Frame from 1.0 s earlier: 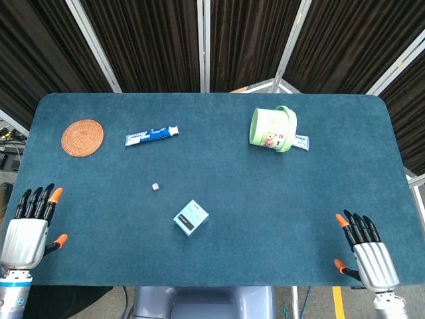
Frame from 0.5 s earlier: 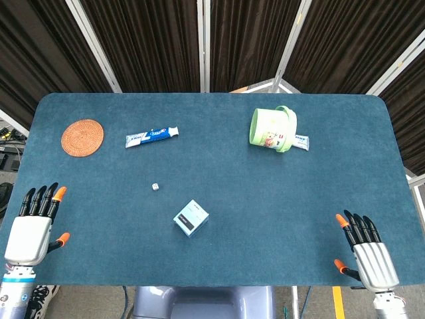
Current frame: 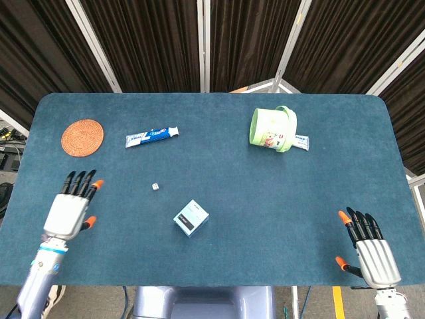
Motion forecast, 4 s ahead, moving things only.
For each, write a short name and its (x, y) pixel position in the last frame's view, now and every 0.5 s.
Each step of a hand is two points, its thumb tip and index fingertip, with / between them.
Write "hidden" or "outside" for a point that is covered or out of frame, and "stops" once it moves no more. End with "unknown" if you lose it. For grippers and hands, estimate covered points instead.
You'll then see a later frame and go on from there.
small white die: (155, 187) (155, 187) hidden hidden hidden hidden hidden (160, 196) (162, 198)
left robot hand: (94, 217)/(102, 181) (133, 195)/(145, 175) (149, 191)/(159, 176) (157, 189)/(166, 177) (158, 188)/(164, 181) (156, 187)/(163, 181) (152, 189)/(163, 176) (136, 198)/(151, 170) (121, 205)/(135, 169)
right robot hand: (337, 258)/(340, 212) (343, 253)/(349, 207) (348, 251)/(355, 205) (349, 250)/(358, 203) (348, 249)/(357, 204) (347, 251)/(355, 205) (347, 253)/(354, 206) (347, 255)/(355, 209) (347, 257)/(355, 210)

